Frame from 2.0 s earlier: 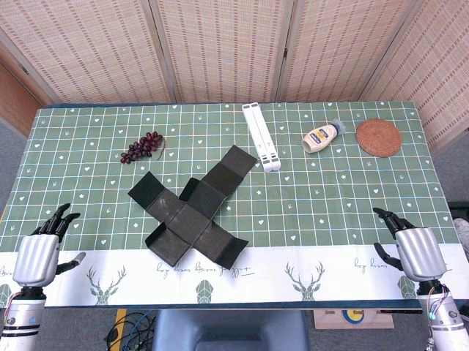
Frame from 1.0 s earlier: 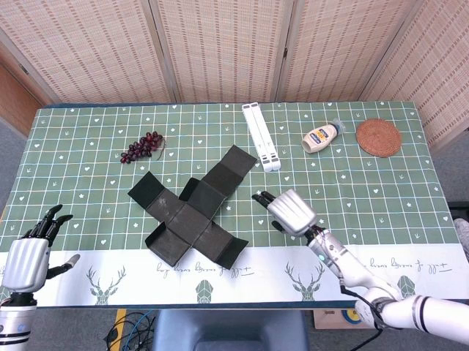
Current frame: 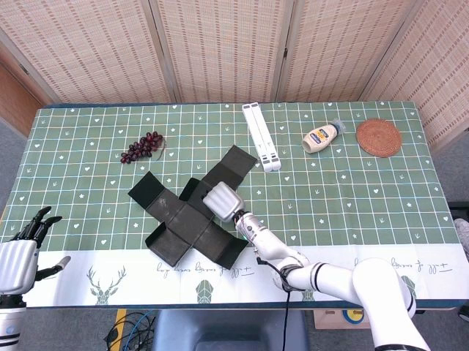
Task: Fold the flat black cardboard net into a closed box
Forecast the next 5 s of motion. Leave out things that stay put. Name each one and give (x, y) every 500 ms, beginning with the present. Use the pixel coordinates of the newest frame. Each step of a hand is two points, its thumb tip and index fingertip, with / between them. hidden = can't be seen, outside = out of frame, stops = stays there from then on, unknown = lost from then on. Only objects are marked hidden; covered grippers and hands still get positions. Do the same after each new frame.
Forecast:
black cardboard box net: (195, 210) (196, 197) (207, 203) (234, 219) (234, 219) (234, 219) (233, 217) (232, 218) (229, 221) stops
left robot hand: (70, 257)/(62, 218) (71, 257)/(64, 217) (74, 256)/(67, 216) (78, 256)/(72, 216) (76, 257)/(70, 216) (75, 257)/(69, 216) (75, 257)/(70, 216) (79, 247)/(78, 211) (112, 232)/(120, 188) (142, 236)/(156, 195) (163, 242)/(178, 200)
right robot hand: (213, 214)/(200, 196) (205, 209)/(194, 190) (217, 215)/(204, 195) (250, 224)/(237, 205) (271, 219)/(246, 181) (274, 214)/(252, 178) (265, 211)/(245, 179) (262, 213)/(245, 183) (259, 218)/(243, 185) (258, 219)/(241, 187) (256, 220)/(238, 188)

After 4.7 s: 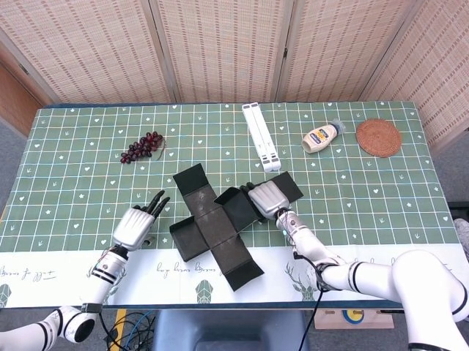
black cardboard box net: (228, 222) (227, 223) (225, 223) (224, 224) (225, 225) (223, 226) (221, 226) (219, 227) (217, 228) (208, 222) (189, 203)
left robot hand: (153, 238)/(169, 198) (169, 244)/(184, 201) (185, 248)/(195, 201) (196, 249)/(198, 198) (196, 251)/(196, 201) (197, 255)/(199, 209) (199, 258)/(201, 215) (201, 260)/(202, 219) (201, 261)/(198, 222) (195, 255)/(189, 216) (176, 239)/(166, 201)
right robot hand: (257, 220)/(240, 188) (255, 220)/(237, 188) (249, 221)/(229, 190) (237, 223)/(217, 198) (228, 227)/(210, 207) (224, 231)/(205, 212) (220, 233)/(202, 215) (218, 234)/(199, 216) (220, 236)/(192, 216) (233, 231)/(202, 205) (260, 215)/(234, 182)

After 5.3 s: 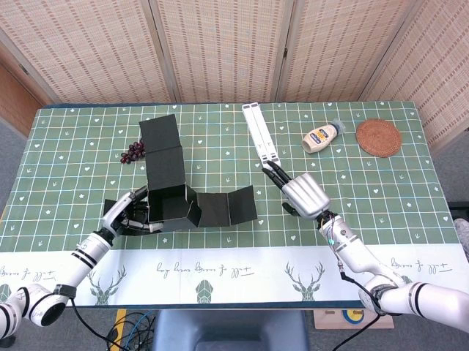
black cardboard box net: (174, 189) (171, 180) (177, 183) (175, 190) (176, 197) (176, 196) (182, 199) (188, 207) stops
left robot hand: (162, 226)/(149, 189) (157, 217)/(143, 179) (164, 222)/(152, 183) (171, 230)/(159, 191) (174, 233)/(161, 194) (175, 234)/(163, 195) (181, 239)/(171, 200) (185, 245)/(177, 206) stops
right robot hand: (283, 205)/(263, 170) (277, 220)/(258, 184) (247, 227)/(234, 197) (243, 228)/(231, 200) (245, 232)/(230, 204) (248, 233)/(224, 204) (243, 236)/(216, 208) (232, 238)/(204, 214) (227, 242)/(198, 217) (225, 242)/(197, 215) (222, 239)/(194, 211)

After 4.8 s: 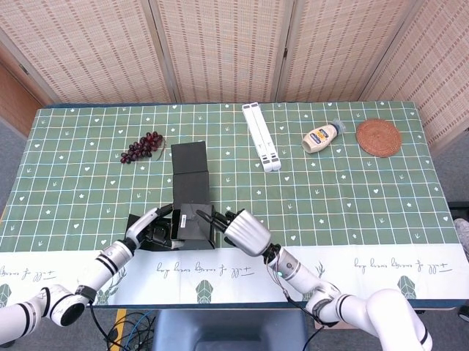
black cardboard box net: (185, 205) (186, 209) (192, 212) (196, 216) stops
left robot hand: (183, 243)/(174, 206) (184, 246)/(175, 209) (190, 252)/(183, 213) (193, 254)/(188, 216) (195, 255)/(188, 216) (195, 256)/(189, 216) (195, 257)/(190, 216) (195, 257)/(190, 216) (191, 254)/(188, 209) (183, 247)/(184, 196) (171, 245)/(170, 193)
right robot hand: (224, 239)/(197, 212) (219, 238)/(191, 210) (219, 242)/(185, 215) (217, 247)/(193, 228) (216, 249)/(194, 232) (216, 250)/(197, 237) (215, 252)/(199, 242) (215, 252)/(201, 244) (228, 246)/(207, 231) (255, 237)/(227, 208) (254, 248)/(235, 210)

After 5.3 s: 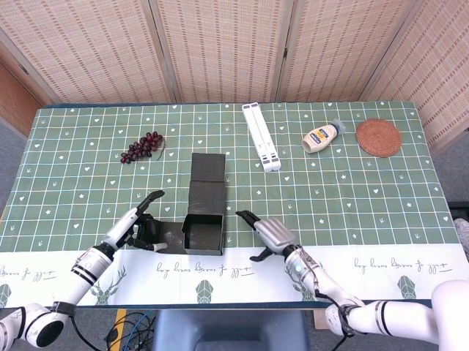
black cardboard box net: (196, 212) (192, 212) (188, 213) (193, 199) (203, 185) (206, 183) (202, 193) (203, 196) (203, 198) (207, 197) (210, 198)
left robot hand: (166, 246)/(164, 192) (163, 246)/(160, 192) (160, 246)/(157, 192) (154, 239)/(151, 189) (137, 226)/(122, 175) (131, 220)/(109, 166) (147, 224)/(128, 164) (156, 228)/(140, 167) (167, 230)/(155, 170) (182, 232)/(185, 186) (188, 234)/(196, 203)
right robot hand: (251, 258)/(237, 213) (221, 260)/(220, 214) (210, 258)/(214, 213) (211, 242)/(219, 203) (219, 228)/(234, 193) (222, 227)/(240, 193) (217, 238)/(234, 201) (214, 243)/(231, 205) (212, 248)/(226, 208) (215, 245)/(227, 206) (218, 244)/(228, 205)

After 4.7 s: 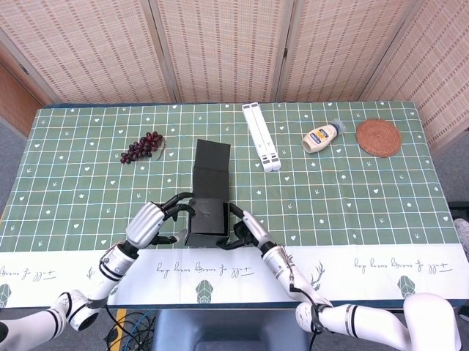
left robot hand: (187, 231)/(194, 195) (188, 235)/(198, 208) (192, 240)/(202, 219) (195, 243)/(204, 227) (189, 248)/(203, 215) (180, 250)/(195, 208) (176, 249)/(186, 203) (179, 252)/(184, 201) (186, 258)/(186, 208) (197, 256)/(192, 210) (202, 253)/(193, 212)
right robot hand: (217, 244)/(229, 205) (218, 243)/(228, 205) (220, 246)/(227, 207) (221, 247)/(227, 208) (220, 246)/(228, 207) (220, 242)/(229, 203) (220, 243)/(227, 203) (235, 250)/(237, 203) (256, 229)/(264, 174) (263, 225)/(273, 168) (265, 225)/(275, 171)

